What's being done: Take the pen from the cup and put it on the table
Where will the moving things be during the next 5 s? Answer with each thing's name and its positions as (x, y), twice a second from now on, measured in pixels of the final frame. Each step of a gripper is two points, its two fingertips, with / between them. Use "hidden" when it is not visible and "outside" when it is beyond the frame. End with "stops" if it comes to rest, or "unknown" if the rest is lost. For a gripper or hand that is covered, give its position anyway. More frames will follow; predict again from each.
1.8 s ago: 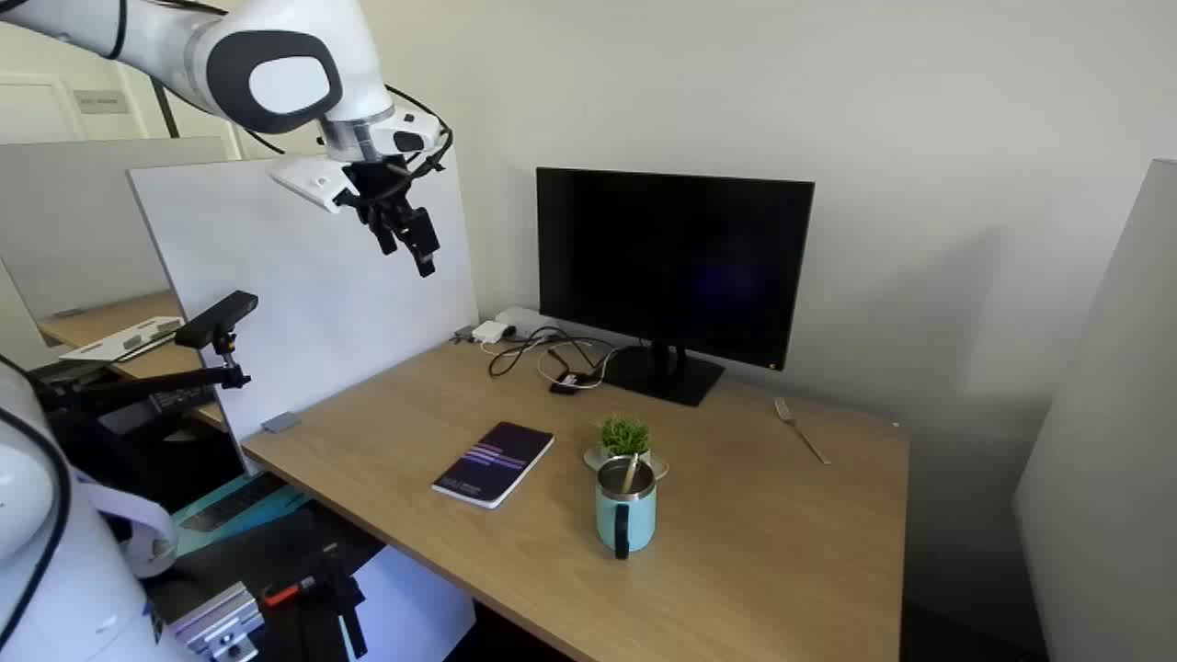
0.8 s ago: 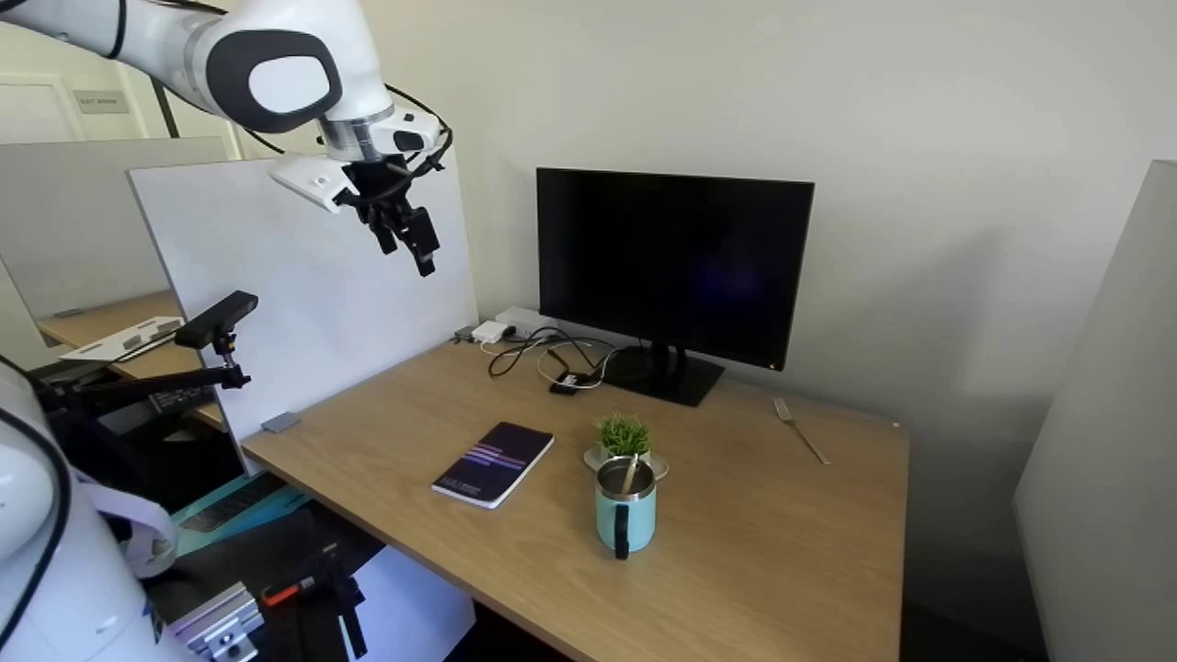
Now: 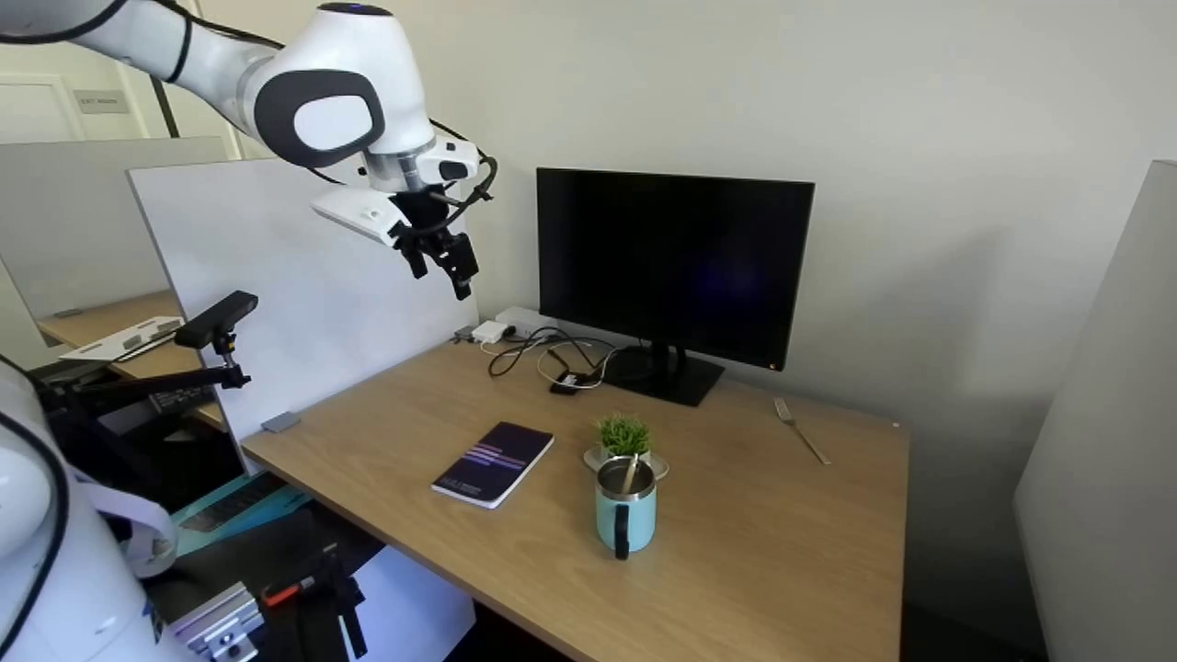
gripper: (464, 295)/(423, 278) (513, 321)/(472, 300) (553, 358)/(513, 333) (584, 417)/(545, 385) (624, 435)/(585, 398) (638, 452)/(599, 413) (641, 458)/(623, 408) (615, 444)/(623, 394) (604, 444)/(629, 396) (600, 451)/(634, 406) (597, 464)/(636, 423)

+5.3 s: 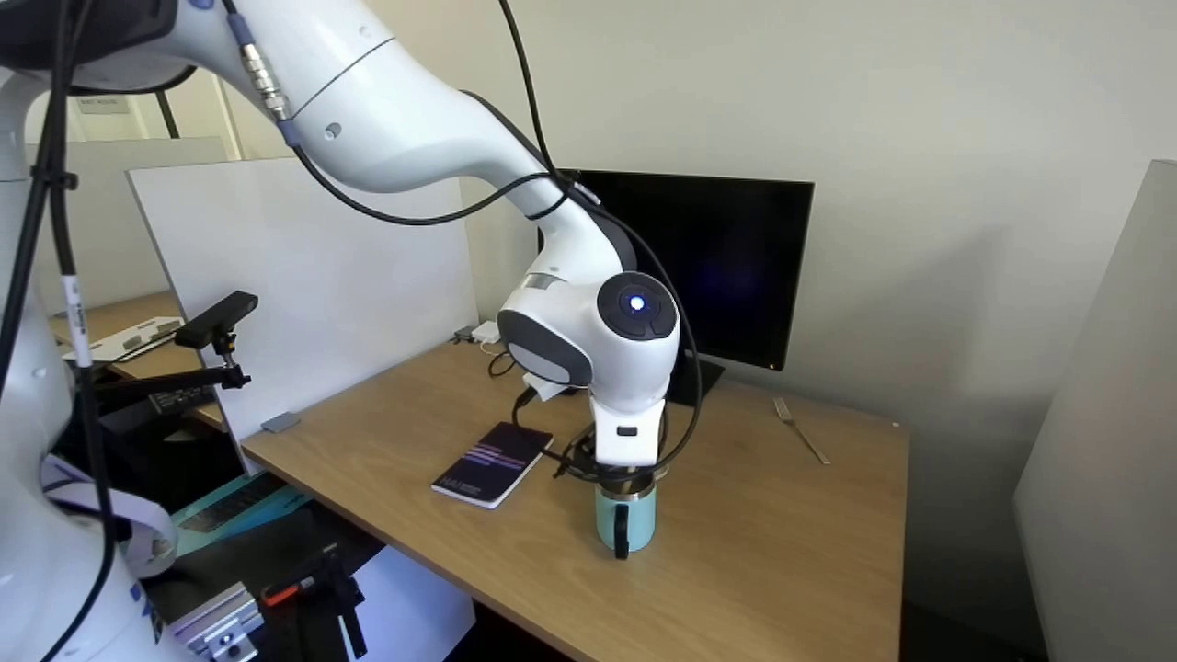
gripper: (597, 469)/(639, 430) (604, 470)/(647, 431) (604, 470)/(647, 432) (627, 444)/(670, 407) (644, 424)/(695, 407) (650, 406)/(703, 399) (642, 411)/(697, 410) (618, 410)/(673, 413) (593, 421)/(649, 428) (585, 437)/(641, 446) (592, 442)/(634, 449)

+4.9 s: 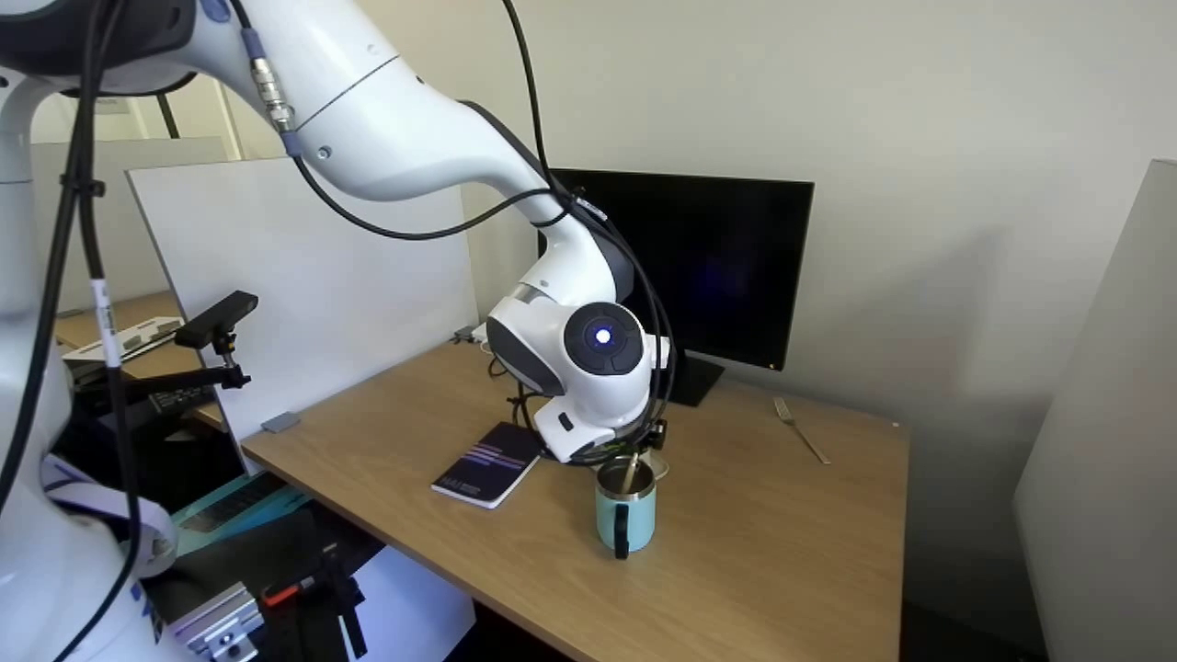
gripper: (588, 441)/(638, 449) (594, 445)/(635, 451) (591, 456)/(630, 461) (594, 464)/(633, 469) (611, 473)/(647, 477) (622, 468)/(649, 471) (620, 470)/(644, 472) (617, 472)/(641, 473) (619, 470)/(636, 471) (626, 468)/(634, 468) (632, 462)/(639, 462)

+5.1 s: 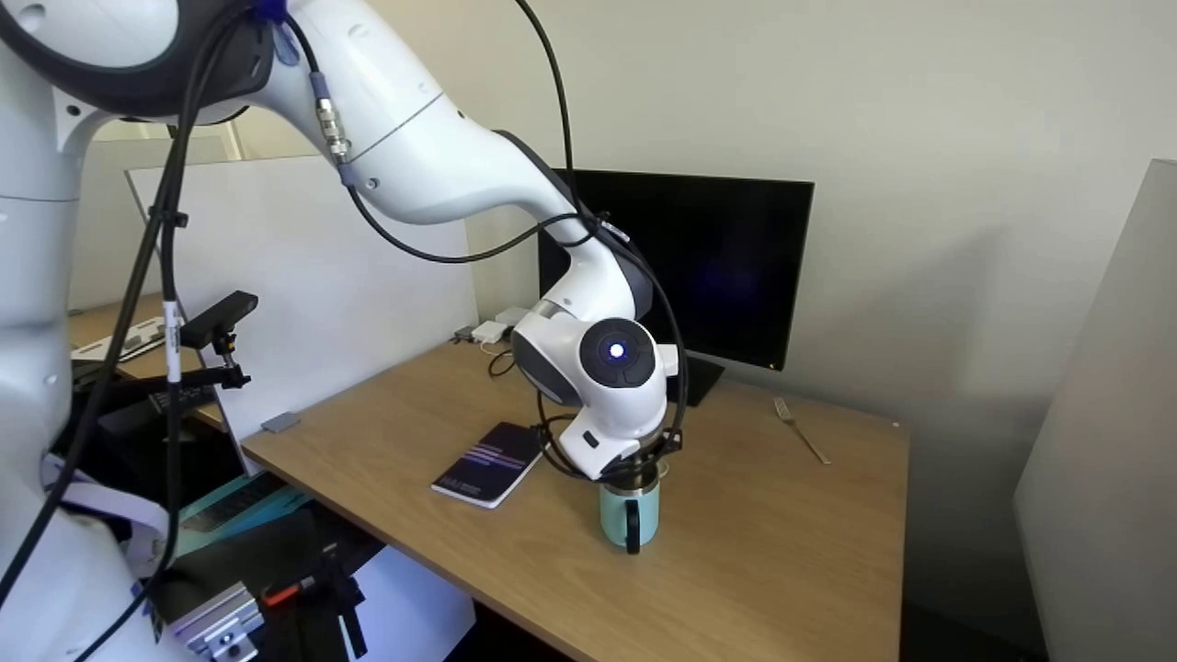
light wooden pen: (644, 482) (647, 454) (646, 423) (640, 401) (619, 389) (596, 379) (573, 383) (560, 419) (560, 465) (565, 490) (565, 499)
gripper: (633, 460)/(640, 460) (640, 436)/(647, 436) (633, 398)/(640, 396) (622, 378)/(628, 375) (602, 369)/(606, 365) (573, 369)/(575, 364) (551, 377)/(552, 372) (540, 417)/(539, 412) (541, 466)/(540, 460) (545, 487)/(544, 482) (546, 500)/(545, 495)

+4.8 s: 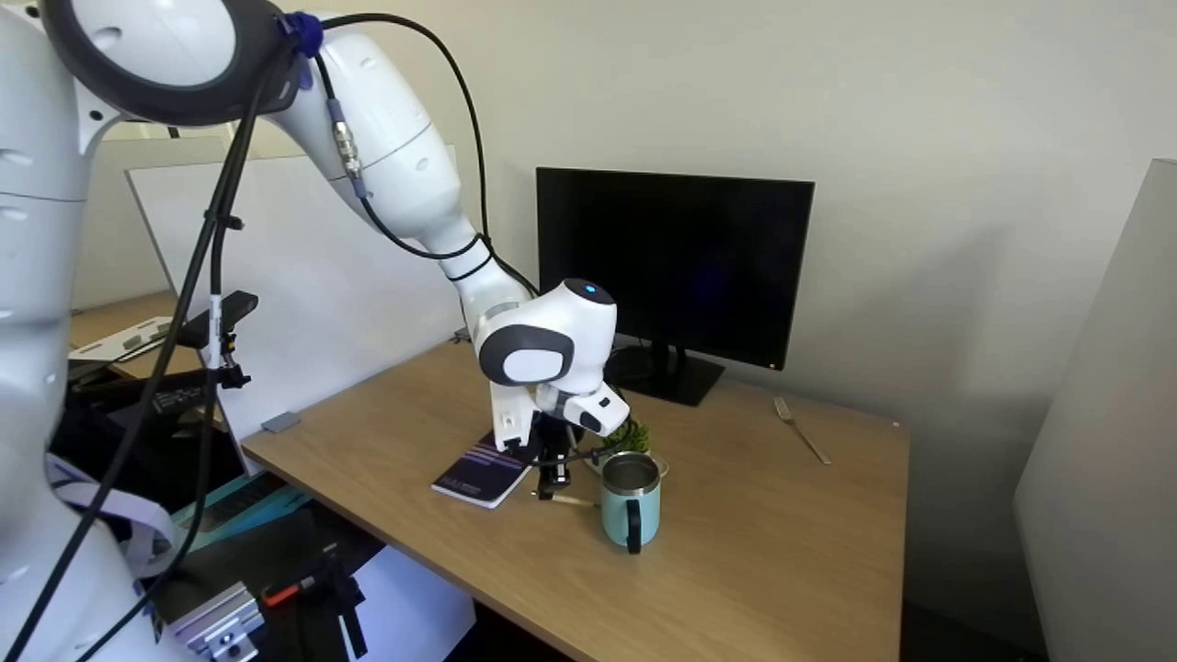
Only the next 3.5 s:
gripper: (546, 499)/(544, 493) (548, 501)/(546, 495) (550, 501)/(549, 495) (555, 501)/(550, 480) (569, 474)/(562, 441) (566, 447)/(552, 417) (567, 440)/(543, 414) (564, 438)/(540, 413)

